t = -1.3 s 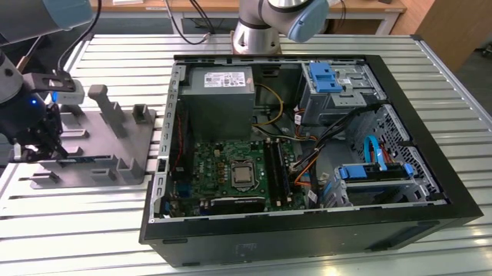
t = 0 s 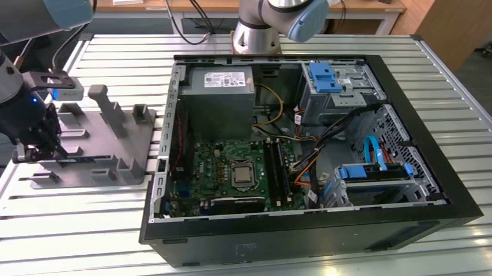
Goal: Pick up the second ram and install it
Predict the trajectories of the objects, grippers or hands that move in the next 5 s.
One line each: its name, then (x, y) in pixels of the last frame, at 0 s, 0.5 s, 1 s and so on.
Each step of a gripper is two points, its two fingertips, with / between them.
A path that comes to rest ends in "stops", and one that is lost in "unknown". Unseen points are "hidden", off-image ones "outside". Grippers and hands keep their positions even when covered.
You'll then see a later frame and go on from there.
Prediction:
gripper: (64, 161)/(64, 161) (64, 161)/(64, 161) (65, 159)/(65, 160) (66, 160)/(66, 160) (66, 160)/(66, 161) (67, 160)/(66, 161) (68, 156)/(65, 165) (69, 157)/(66, 165) (71, 158)/(69, 167) (78, 158)/(75, 166) (82, 159)/(80, 167)

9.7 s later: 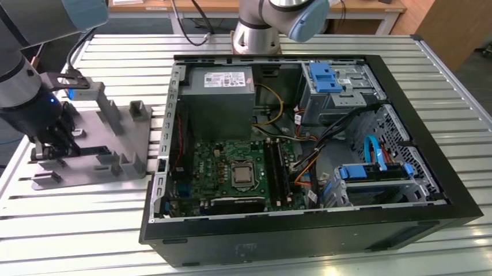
RAM stick: (72, 153) (71, 150) (69, 148) (68, 146) (66, 144) (65, 142) (63, 140) (62, 138) (61, 136) (59, 134) (57, 132)
gripper: (78, 156)/(78, 158) (76, 154)/(76, 156) (74, 152)/(74, 154) (73, 150)/(73, 152) (72, 148)/(71, 150) (70, 146)/(70, 148) (69, 144)/(68, 146) (67, 143)/(67, 144) (66, 141)/(65, 143) (65, 139)/(64, 141) (63, 137)/(63, 139)

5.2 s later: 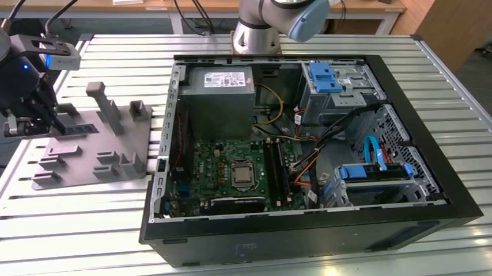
RAM stick: (56, 131) (54, 129) (53, 127) (51, 125) (50, 124) (48, 122) (47, 121) (46, 120) stops
gripper: (62, 136)/(62, 138) (61, 134)/(60, 136) (59, 132)/(58, 134) (57, 130)/(57, 132) (56, 129)/(56, 131) (55, 128)/(54, 130) (54, 126)/(53, 128) (52, 125)/(52, 127) (51, 124)/(51, 126) stops

